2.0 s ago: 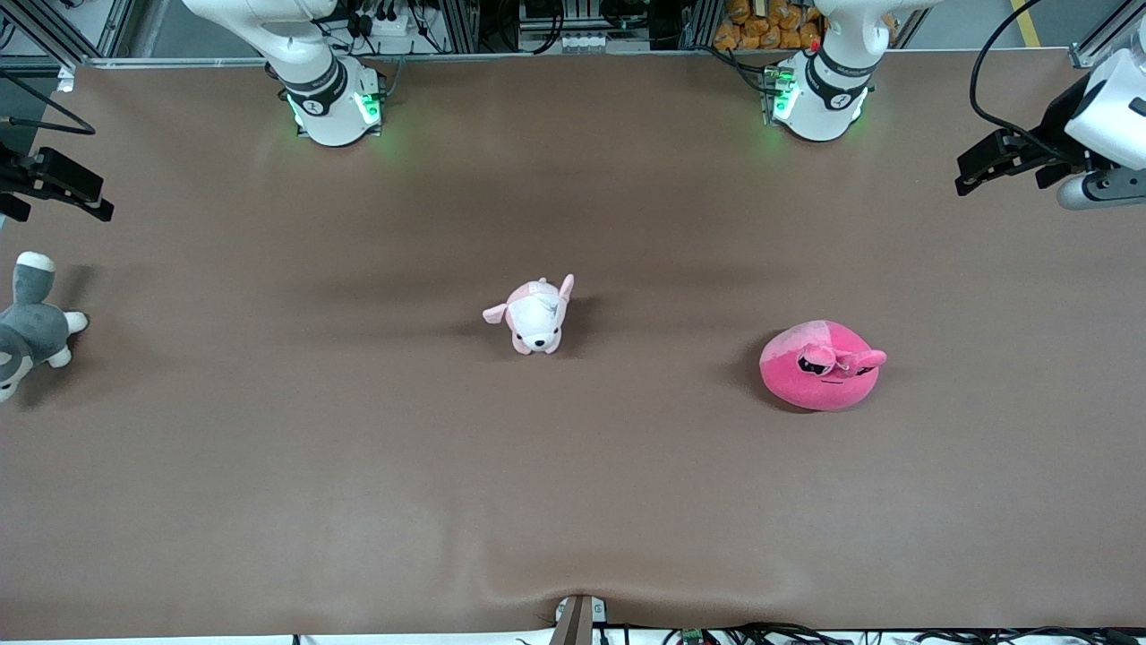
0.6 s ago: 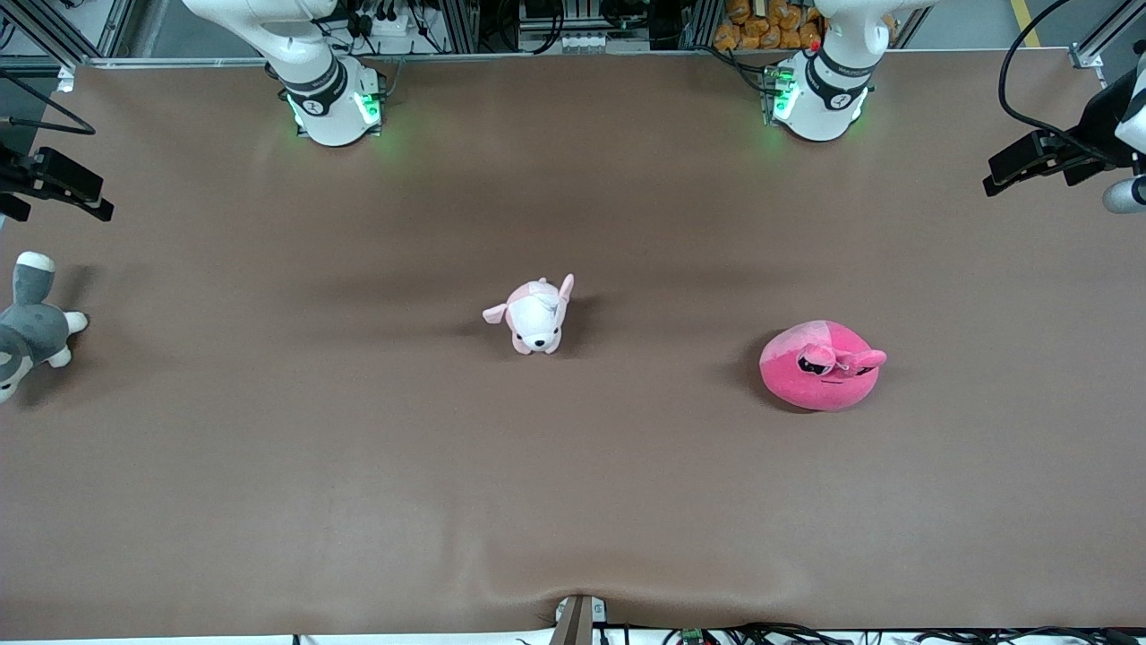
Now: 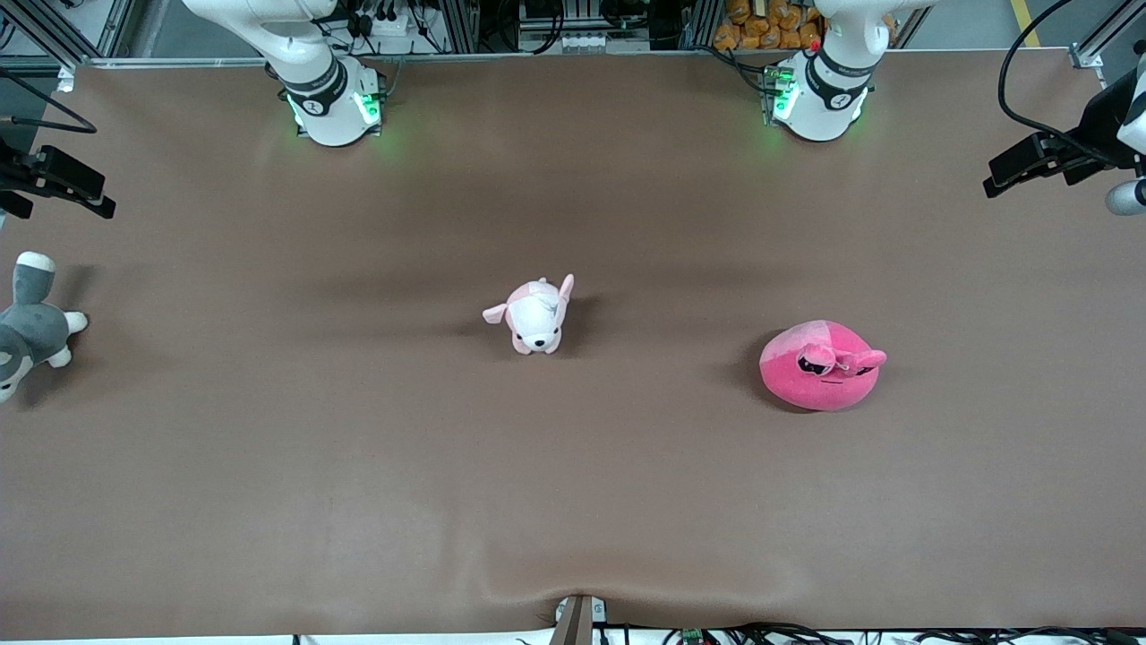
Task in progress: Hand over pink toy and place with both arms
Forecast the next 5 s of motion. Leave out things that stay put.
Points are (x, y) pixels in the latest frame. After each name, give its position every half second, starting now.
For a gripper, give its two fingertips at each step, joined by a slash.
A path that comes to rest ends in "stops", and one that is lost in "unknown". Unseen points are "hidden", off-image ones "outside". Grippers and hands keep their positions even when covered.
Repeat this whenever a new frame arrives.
bright pink round plush toy: (820, 366) (820, 366) (820, 366) (820, 366) (820, 366) (820, 366) (820, 366) (820, 365) (810, 360) (779, 346) (748, 333)
robot's left gripper: (993, 194)/(1068, 180) (993, 194)/(1067, 179) (993, 203)/(1059, 173) (1015, 233)/(1065, 191) (991, 282)/(1018, 226) (940, 344)/(934, 283) (896, 364)/(882, 308) (865, 378)/(851, 329) (851, 363)/(848, 352) (842, 357)/(840, 350) (796, 317)/(795, 311)
robot's right gripper: (33, 212)/(110, 211) (34, 211)/(111, 210) (34, 210)/(111, 210) (34, 210)/(111, 210) (43, 219)/(117, 219) (59, 230)/(128, 233) (76, 233)/(141, 244) (213, 210)/(251, 249) (316, 206)/(349, 253) (423, 214)/(442, 272) (496, 244)/(495, 307)

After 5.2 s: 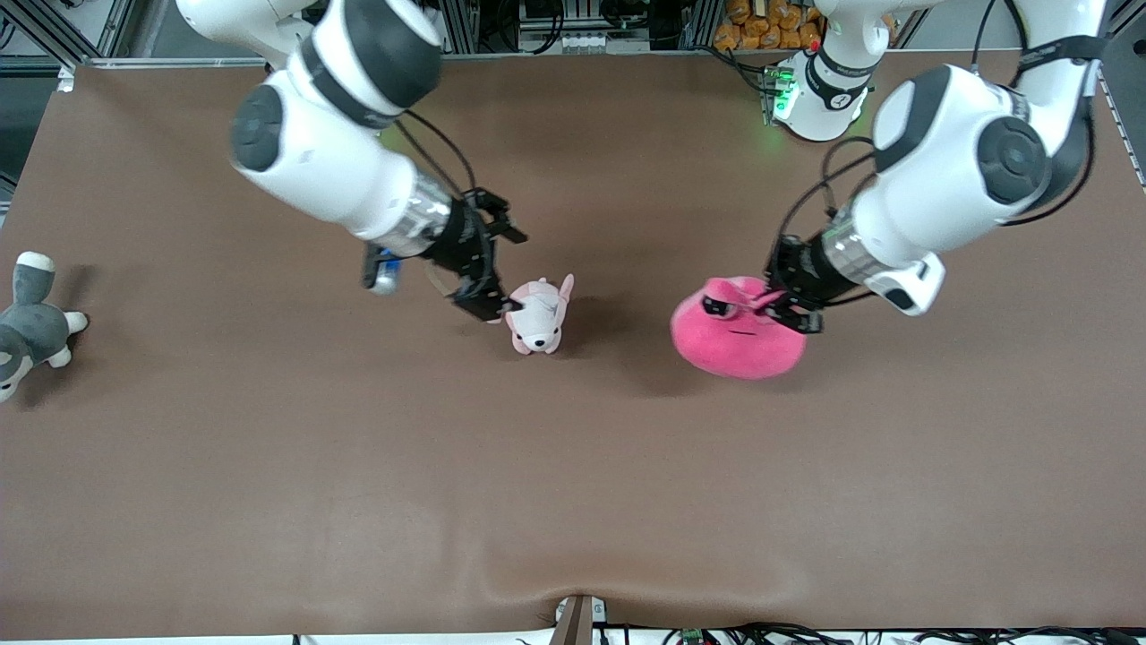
bright pink round plush toy: (738, 328) (676, 300) (622, 275) (620, 284) (525, 298) (384, 323) (284, 351) (257, 349) stops
robot's left gripper: (763, 307)/(761, 301) (671, 277)/(669, 270) (626, 250)/(624, 243) (626, 251)/(624, 244) (652, 267)/(643, 224) (779, 264)/(793, 201) (878, 253)/(912, 199) (925, 248)/(983, 213) (941, 248)/(1007, 219) (975, 243)/(1048, 226) (995, 201)/(1067, 190)
robot's right gripper: (521, 243)/(518, 306) (569, 229)/(565, 290) (594, 227)/(583, 286) (593, 257)/(589, 274) (524, 285)/(522, 294) (358, 315)/(356, 324) (226, 346)/(225, 353) (208, 337)/(208, 344) (176, 317)/(183, 358) (136, 319)/(161, 372) (92, 203)/(147, 236)

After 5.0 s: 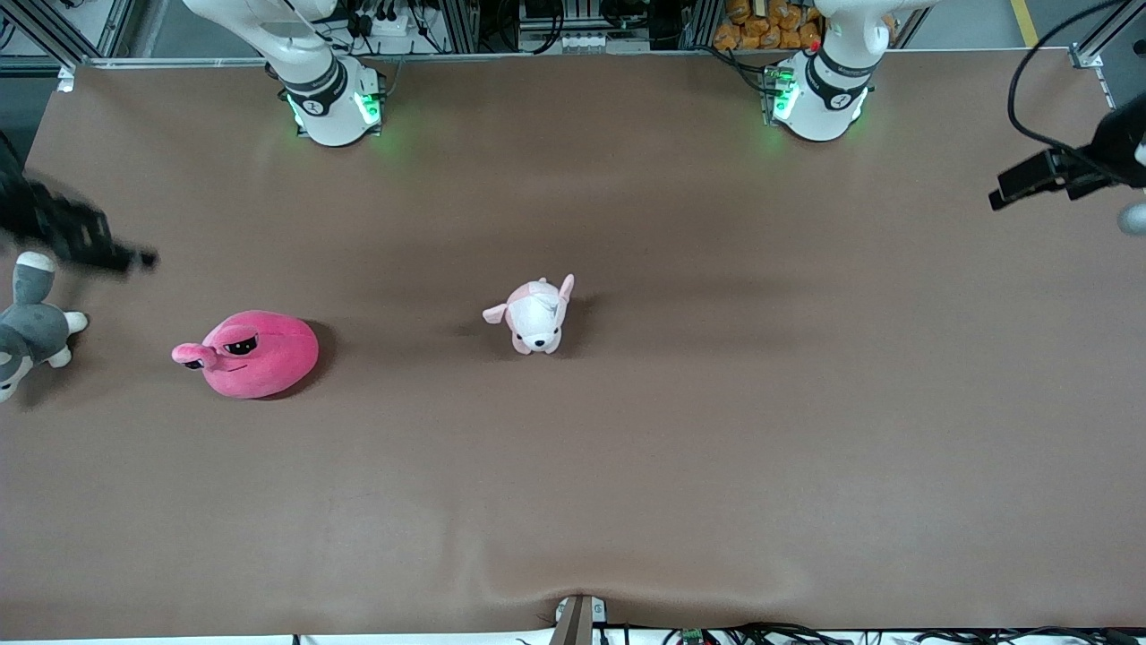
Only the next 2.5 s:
robot's left gripper: (998, 207)/(1070, 195) (956, 174)/(1028, 168) (966, 181)/(1039, 175) (957, 169)/(1033, 166) (943, 152)/(1023, 150) (946, 152)/(1026, 149)
robot's right gripper: (104, 220)/(154, 259) (31, 147)/(108, 153) (18, 151)/(99, 157) (23, 155)/(108, 159) stops

